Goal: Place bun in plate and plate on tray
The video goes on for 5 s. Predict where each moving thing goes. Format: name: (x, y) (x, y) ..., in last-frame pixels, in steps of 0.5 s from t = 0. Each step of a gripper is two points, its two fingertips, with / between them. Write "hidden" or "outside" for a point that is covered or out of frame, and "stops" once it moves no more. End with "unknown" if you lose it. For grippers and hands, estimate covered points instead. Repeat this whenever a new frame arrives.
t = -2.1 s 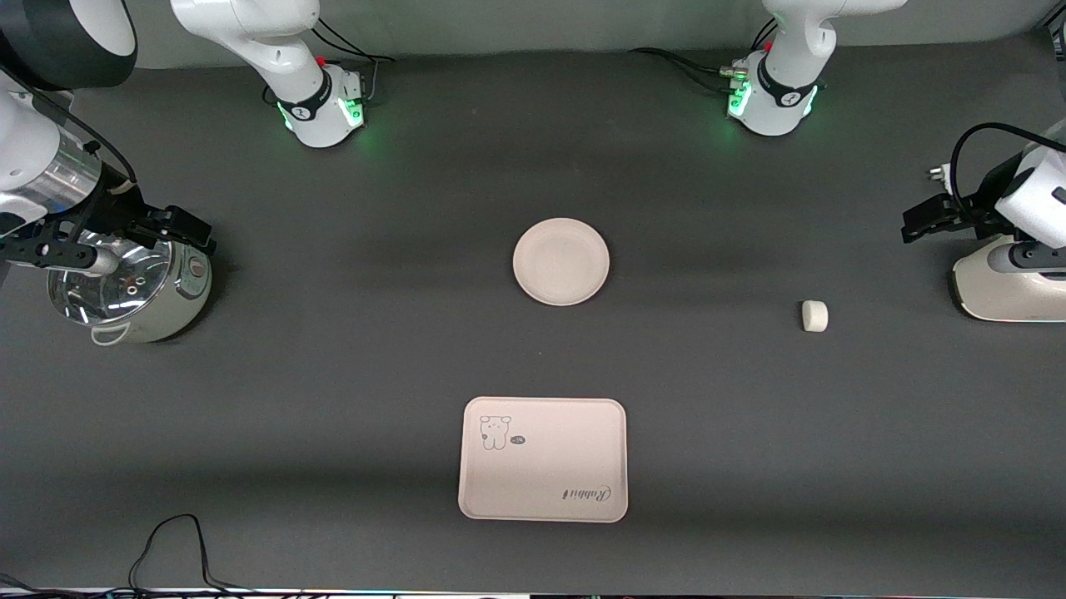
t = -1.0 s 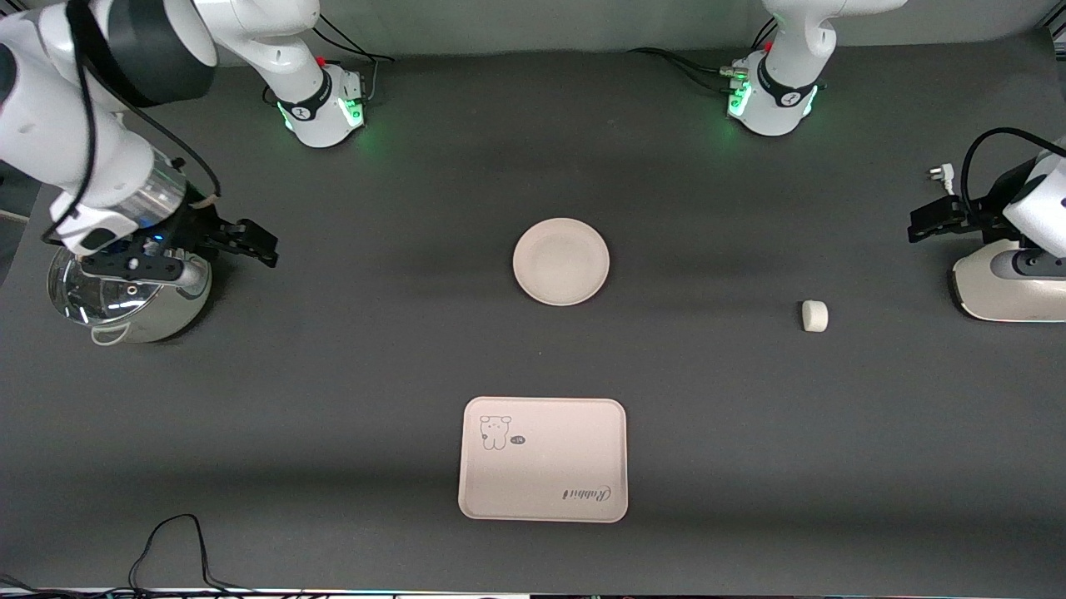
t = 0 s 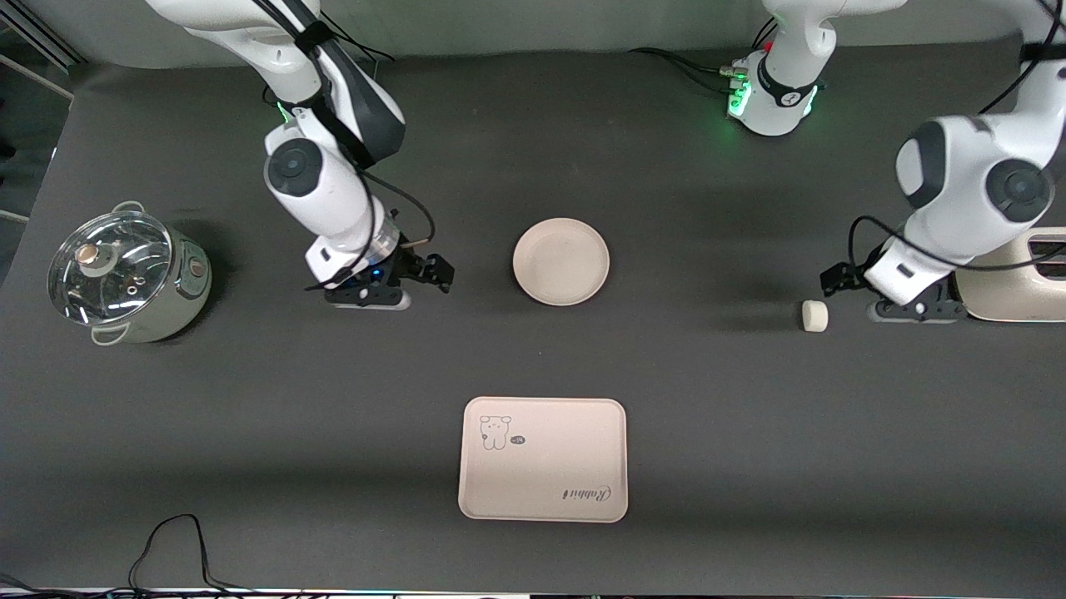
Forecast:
small white bun: (815, 316) (815, 316) (815, 316) (815, 316) (832, 308) (855, 296) (878, 285) hidden hidden hidden hidden
robot's left gripper: (829, 291)/(880, 292) (801, 322)/(846, 323) (796, 325)/(841, 326) (794, 321)/(835, 322) (806, 323)/(819, 324) (813, 327)/(826, 328) (860, 302)/(877, 303) (923, 250)/(944, 252) (819, 250)/(840, 250) (682, 266)/(701, 264) (583, 292)/(598, 289)
robot's right gripper: (398, 288)/(443, 289) (453, 271)/(496, 269) (478, 275)/(519, 275) (497, 267)/(531, 266) (511, 271)/(520, 271) (511, 294)/(511, 294) (506, 279)/(525, 280) (495, 261)/(536, 263) (486, 293)/(526, 297) (468, 309)/(508, 312) (467, 306)/(508, 310)

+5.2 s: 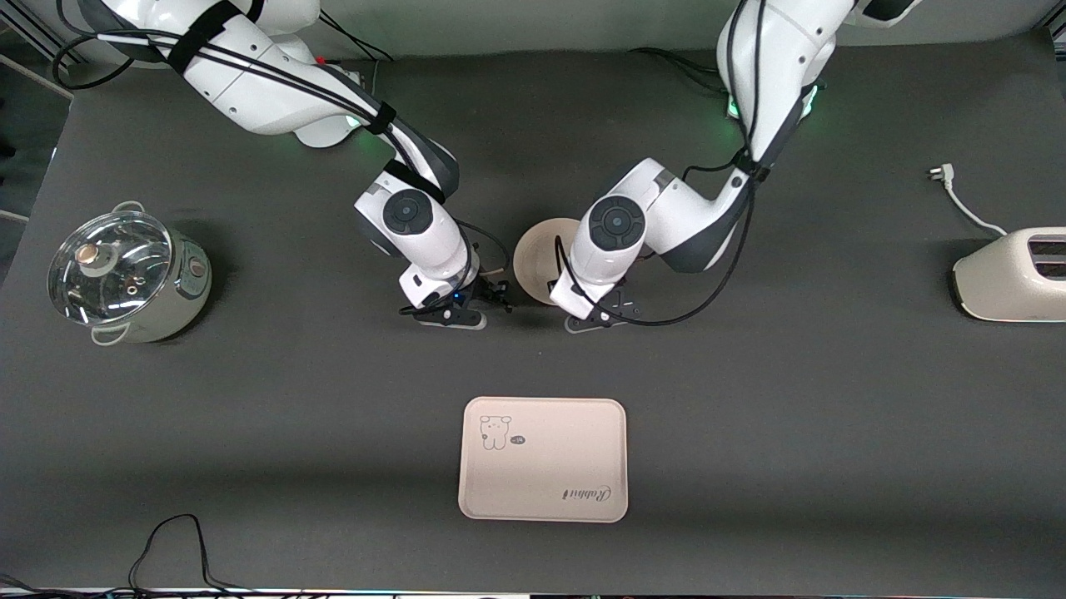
small white bun: hidden hidden hidden hidden (563, 275) (563, 275) (564, 273) (568, 277) (574, 299) (582, 341) (571, 396)
round cream plate: (561, 261) (561, 261) (561, 261) (561, 261) (561, 261) (561, 261) (563, 260) (566, 263) (574, 284) (583, 323) (572, 377)
robot's left gripper: (571, 297)/(586, 294) (562, 281)/(577, 278) (548, 276)/(586, 267) (570, 287)/(614, 276) (669, 290)/(723, 280) (816, 285)/(878, 281) (904, 265)/(969, 259) (896, 256)/(962, 252) (888, 254)/(955, 250) stops
robot's right gripper: (467, 306)/(508, 309) (472, 303)/(513, 305) (480, 289)/(521, 290) (481, 289)/(522, 289) (498, 272)/(539, 271) (502, 257)/(543, 255) (507, 259)/(534, 257) (520, 261)/(524, 261) (522, 283)/(524, 283) (530, 312)/(532, 312) (504, 385)/(506, 385)

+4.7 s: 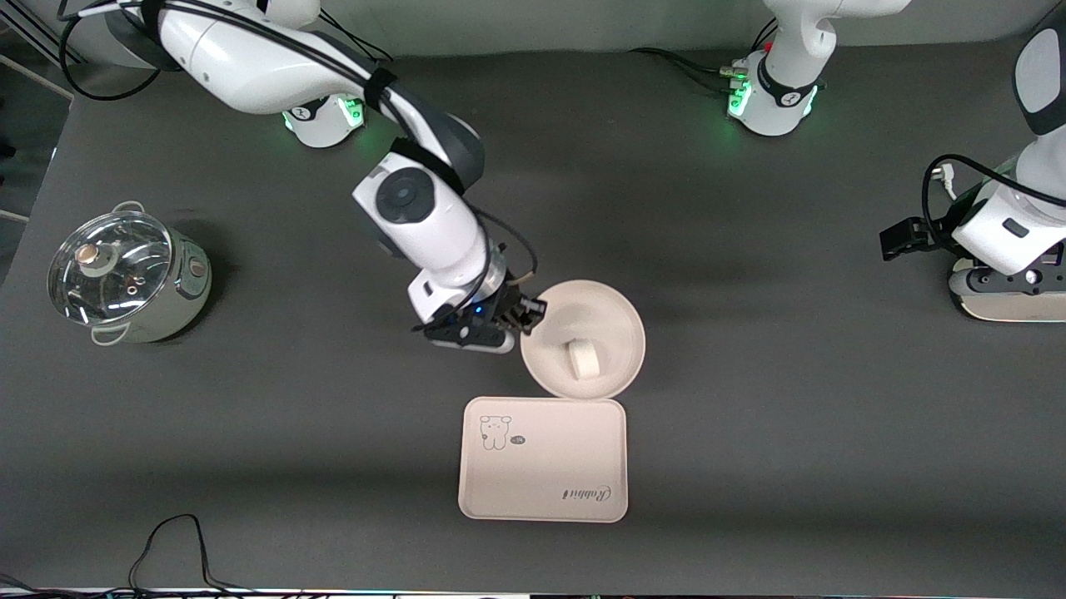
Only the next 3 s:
small white bun: (583, 359) (566, 412) (549, 465) (539, 478) stops
round cream plate: (583, 339) (567, 394) (551, 449) (549, 463) (555, 454) stops
robot's left gripper: (887, 254)/(955, 252) (877, 260)/(944, 258) (876, 263)/(943, 260) (878, 264)/(945, 260) (892, 260)/(958, 254) (933, 251)/(999, 240) (932, 250)/(998, 239)
robot's right gripper: (524, 331)/(527, 331) (500, 408)/(502, 408) (499, 454)/(501, 454) (499, 451)/(501, 451) (485, 448)/(508, 448) (398, 443)/(450, 443) (159, 335)/(221, 338)

